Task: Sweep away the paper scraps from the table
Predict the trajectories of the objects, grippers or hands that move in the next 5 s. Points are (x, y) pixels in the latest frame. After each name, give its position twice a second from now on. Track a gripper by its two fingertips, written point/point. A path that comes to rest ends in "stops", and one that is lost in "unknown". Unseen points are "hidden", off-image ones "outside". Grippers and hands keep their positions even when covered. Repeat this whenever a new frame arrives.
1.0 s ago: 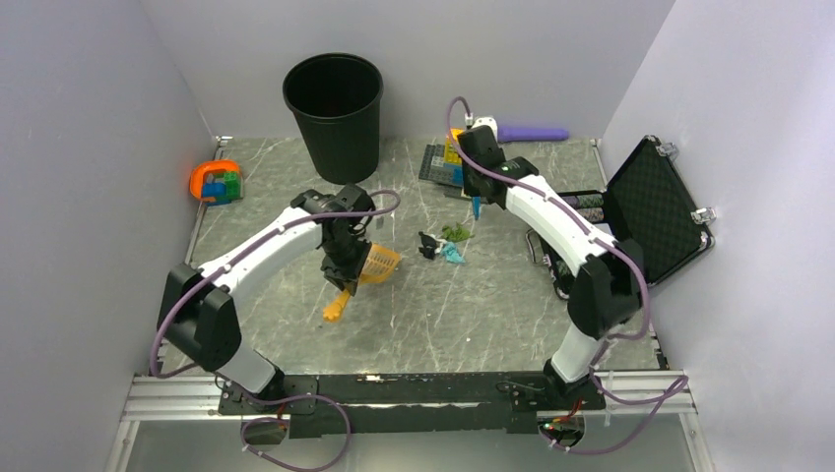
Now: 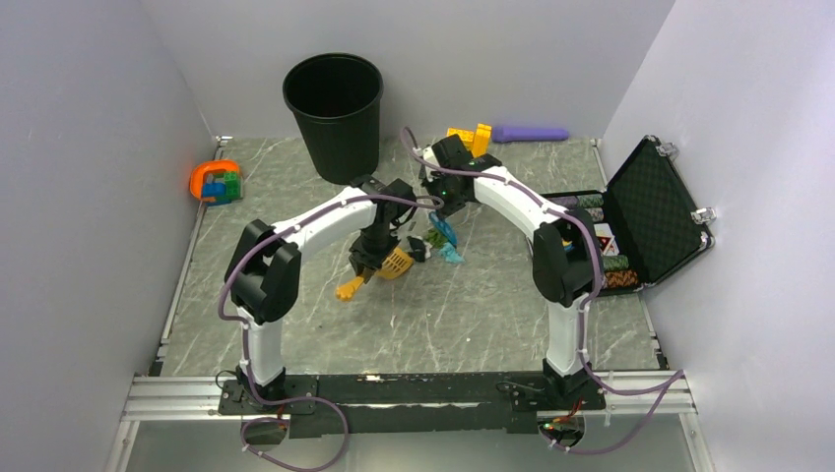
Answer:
orange slotted scoop: (380, 270) (380, 270) (375, 278) (373, 292) (377, 294) (384, 290) (397, 284) (411, 277) (401, 254) (393, 196) (368, 111)
blue hand brush: (442, 227) (420, 244) (424, 236) (446, 242) (444, 255) (429, 259) (442, 243) (456, 227) (474, 232) (487, 242) (488, 251)
light blue paper scrap: (451, 254) (430, 271) (422, 273) (421, 272) (421, 272) (419, 272) (431, 265) (443, 258) (430, 228) (415, 166) (371, 82)
green paper scrap: (436, 239) (408, 255) (402, 261) (405, 269) (406, 273) (407, 274) (420, 260) (433, 246) (418, 224) (404, 168) (364, 86)
black paper scrap: (417, 248) (399, 261) (390, 271) (391, 284) (394, 288) (399, 287) (410, 280) (421, 272) (411, 245) (399, 186) (366, 104)
white paper scrap: (427, 246) (403, 258) (398, 266) (400, 279) (404, 282) (409, 279) (420, 271) (432, 262) (416, 235) (399, 177) (364, 99)
robot's left gripper: (362, 278)/(366, 281) (362, 277)/(367, 280) (358, 286)/(362, 290) (353, 300)/(358, 303) (361, 301)/(365, 305) (365, 301)/(369, 305) (384, 295)/(388, 299) (390, 290)/(394, 294) (390, 284)/(395, 287) (373, 214)/(378, 216) (370, 138)/(374, 137)
robot's right gripper: (439, 217)/(440, 216) (412, 232)/(413, 231) (425, 218)/(427, 218) (453, 225)/(455, 224) (433, 248)/(435, 248) (425, 242)/(428, 242) (428, 234)/(430, 233) (459, 217)/(462, 216) (485, 204)/(488, 204) (492, 231)/(495, 231) (494, 238)/(497, 238)

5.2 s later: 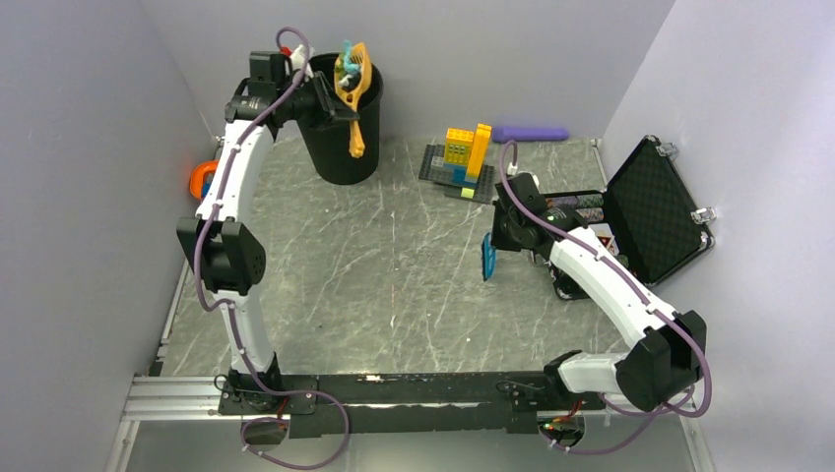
orange slotted scoop: (354, 89) (350, 78) (345, 78) (351, 121) (361, 200) (368, 226) (368, 227) (372, 242) stops
blue hand brush: (489, 253) (488, 253) (480, 247) (462, 227) (442, 210) (435, 222) (434, 230) stops
light blue paper scrap: (348, 60) (322, 73) hidden hidden hidden hidden hidden hidden hidden hidden hidden
black paper scrap: (348, 82) (332, 80) hidden hidden hidden hidden hidden hidden hidden hidden hidden
robot's left gripper: (356, 119)/(359, 117) (354, 103)/(354, 99) (351, 98)/(349, 94) (351, 127)/(353, 124) (352, 254)/(357, 253) (357, 253)/(362, 253) (358, 247)/(363, 247) (344, 247)/(373, 249) (325, 233)/(362, 233) (300, 250)/(338, 249) (286, 277)/(322, 274)
robot's right gripper: (495, 241)/(498, 242) (494, 240)/(496, 241) (487, 238)/(490, 238) (463, 214)/(466, 214) (460, 211)/(462, 212) (441, 192)/(453, 212) (463, 195)/(485, 217) (480, 197)/(507, 215) (492, 183)/(521, 199) (523, 202)/(553, 218) (538, 238)/(564, 259)

